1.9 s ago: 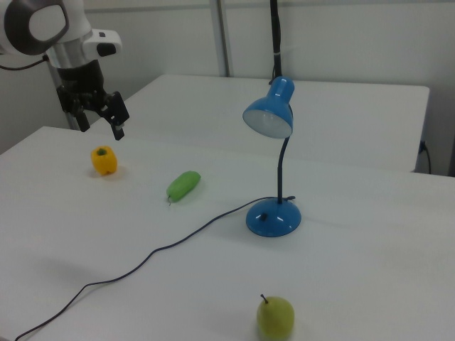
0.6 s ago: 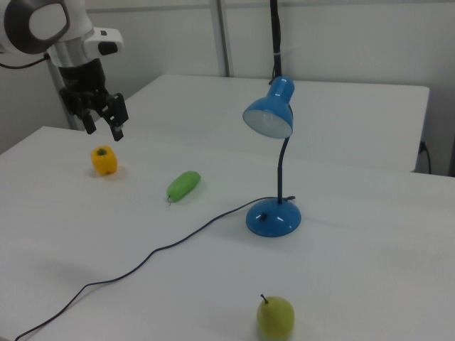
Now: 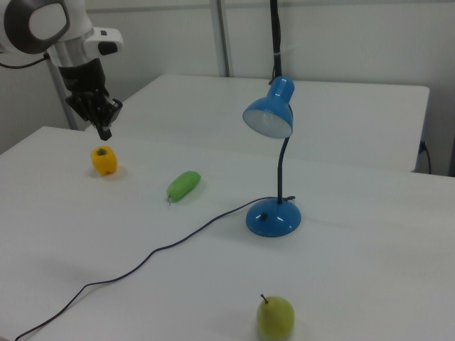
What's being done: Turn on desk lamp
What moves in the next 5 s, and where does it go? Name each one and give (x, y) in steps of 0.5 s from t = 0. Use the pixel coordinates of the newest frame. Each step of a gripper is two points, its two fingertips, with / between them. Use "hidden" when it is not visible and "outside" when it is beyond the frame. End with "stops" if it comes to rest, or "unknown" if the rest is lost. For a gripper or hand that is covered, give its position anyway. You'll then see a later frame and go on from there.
gripper: (108, 138)/(107, 138) (110, 139)/(110, 139) (133, 159)/(133, 159) (177, 187)/(177, 187) (206, 199)/(206, 199) (229, 204)/(229, 204) (252, 210)/(252, 210) (263, 210)/(262, 210) (267, 213)/(267, 213) stops

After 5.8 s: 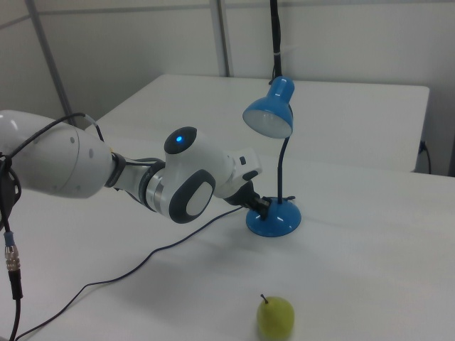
gripper: (265, 213)/(265, 213) (266, 212)/(266, 212) (267, 212)/(266, 212) (267, 212)/(266, 212) (264, 211)/(264, 211) (236, 216)/(236, 216) (198, 218)/(184, 213) (168, 187)/(137, 175) (131, 145)/(105, 129) (105, 142)/(76, 132) (133, 143)/(98, 139)

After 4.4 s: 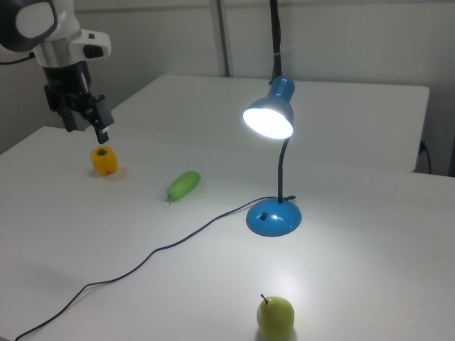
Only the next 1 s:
gripper: (104, 141)/(75, 131) (128, 144)/(94, 138) (143, 143)/(107, 140)

